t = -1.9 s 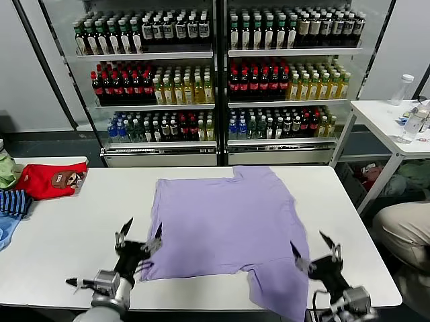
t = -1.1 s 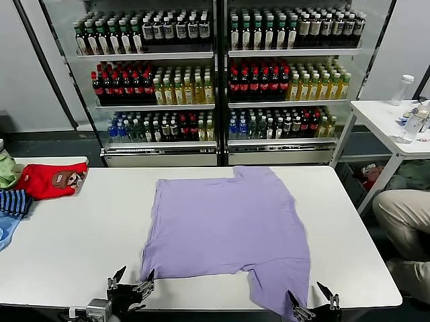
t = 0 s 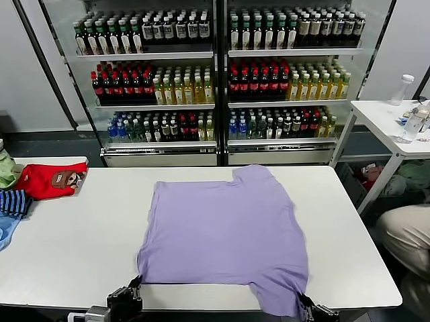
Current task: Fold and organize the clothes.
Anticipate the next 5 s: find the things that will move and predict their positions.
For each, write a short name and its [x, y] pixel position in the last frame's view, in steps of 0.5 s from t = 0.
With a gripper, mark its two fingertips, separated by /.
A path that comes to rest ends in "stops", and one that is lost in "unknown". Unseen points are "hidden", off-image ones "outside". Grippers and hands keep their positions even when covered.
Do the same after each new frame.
purple T-shirt: [230, 236] [219, 246] [218, 232] [218, 230] [218, 230] [218, 230] [217, 231] [219, 239] [222, 248] stops
robot's left gripper: [137, 279]/[139, 279] [112, 288]/[114, 289] [120, 257]/[122, 257] [131, 236]/[133, 236] [123, 239]/[139, 241] [118, 250]/[142, 252] [127, 255]/[135, 256] [129, 265]/[131, 265] [116, 268]/[135, 270] [119, 224]/[146, 228] [129, 203]/[152, 205]
robot's right gripper: [304, 293]/[302, 293] [302, 286]/[300, 286] [294, 256]/[292, 256] [288, 246]/[286, 247] [297, 249]/[280, 252] [302, 264]/[278, 267] [289, 270]/[281, 270] [299, 276]/[297, 276] [316, 262]/[297, 265] [302, 208]/[276, 210] [283, 183]/[260, 184]

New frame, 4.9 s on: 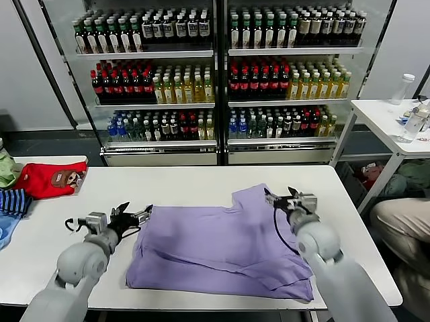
purple T-shirt: [222, 248] [222, 248] [221, 248] [217, 248] [214, 247] [211, 249] [211, 254] [211, 257] [211, 257] [211, 257] [199, 255]
robot's left gripper: [127, 204]/[151, 206] [131, 206]/[153, 207] [133, 207]/[151, 209] [141, 209]/[146, 210] [141, 206]/[142, 206] [135, 217]/[137, 217] [132, 225]/[135, 226] [120, 228]/[137, 231] [120, 238]/[145, 240] [131, 242]/[142, 242] [128, 240]/[130, 240]
robot's right gripper: [286, 185]/[263, 186] [276, 186]/[255, 186] [271, 188]/[255, 188] [263, 189]/[259, 189] [265, 187]/[263, 187] [276, 204]/[274, 204] [277, 224]/[275, 224] [286, 230]/[275, 231] [300, 231]/[273, 234] [298, 233]/[270, 237] [298, 236]/[269, 239]

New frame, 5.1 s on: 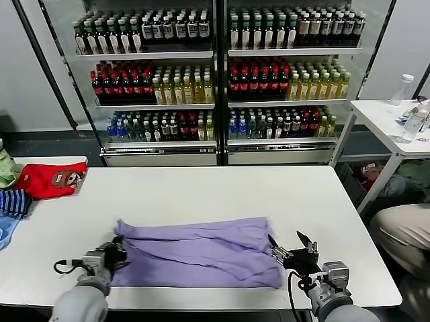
purple T-shirt: [196, 255] [134, 246] [161, 246] [167, 247] [171, 248] [171, 248] [171, 248] [132, 242] [90, 235] [119, 235] [177, 239]
robot's left gripper: [119, 237]/[121, 237] [65, 214]/[68, 214] [155, 216]/[157, 216] [182, 211]/[193, 211] [123, 226]/[150, 225] [116, 243]/[141, 241] [130, 245]/[141, 244] [123, 235]/[125, 235] [45, 208]/[47, 208] [150, 222]/[156, 223] [136, 185]/[159, 188]

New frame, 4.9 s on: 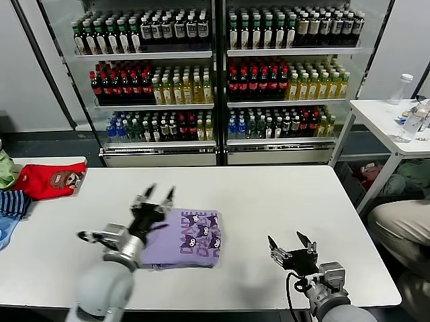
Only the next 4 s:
purple T-shirt: [177, 239] [177, 239] [177, 239] [186, 239] [209, 238] [232, 238] stops
robot's left gripper: [156, 189]/[175, 192] [94, 190]/[126, 194] [87, 200]/[120, 204] [86, 204]/[118, 207] [93, 201]/[124, 205] [117, 195]/[146, 199] [118, 188]/[147, 193] [112, 187]/[143, 191] [109, 185]/[141, 190]
robot's right gripper: [297, 236]/[269, 240] [255, 228]/[230, 232] [223, 237]/[202, 238] [214, 239]/[208, 239] [246, 232]/[244, 232] [275, 227]/[266, 229] [312, 212]/[286, 218] [334, 200]/[305, 206] [339, 197]/[310, 203]

